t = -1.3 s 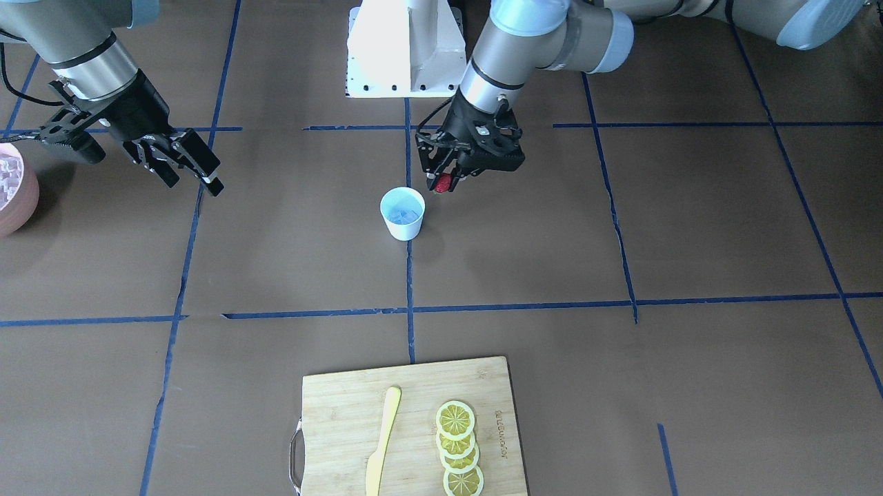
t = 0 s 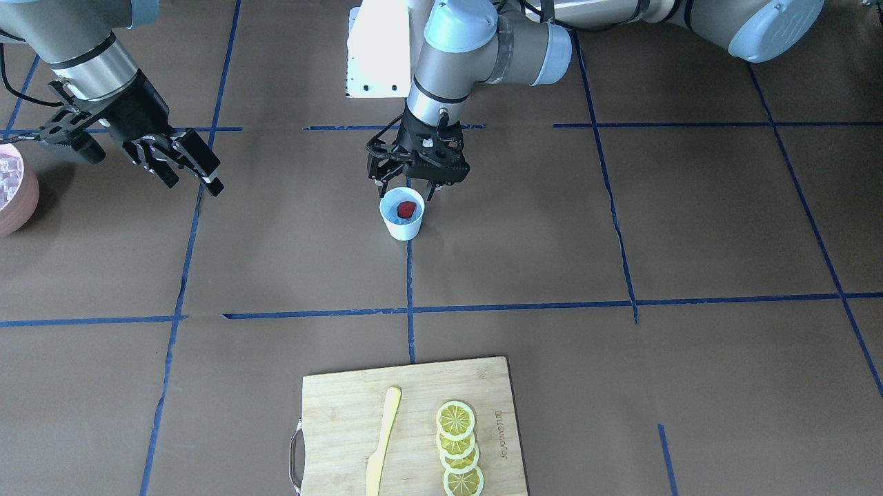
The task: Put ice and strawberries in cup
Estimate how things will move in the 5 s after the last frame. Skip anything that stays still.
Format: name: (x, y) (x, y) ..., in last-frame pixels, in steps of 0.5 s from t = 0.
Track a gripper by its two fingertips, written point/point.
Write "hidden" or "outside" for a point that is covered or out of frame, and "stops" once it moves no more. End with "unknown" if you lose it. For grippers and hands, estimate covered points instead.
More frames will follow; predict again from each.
left gripper: (172, 183)/(217, 192) (85, 197)/(127, 205) (0, 211)/(40, 218) outside outside outside outside outside outside outside outside
right gripper: (382, 194)/(429, 198) (492, 183)/(544, 191) (599, 172)/(654, 185) outside outside outside outside outside outside outside outside

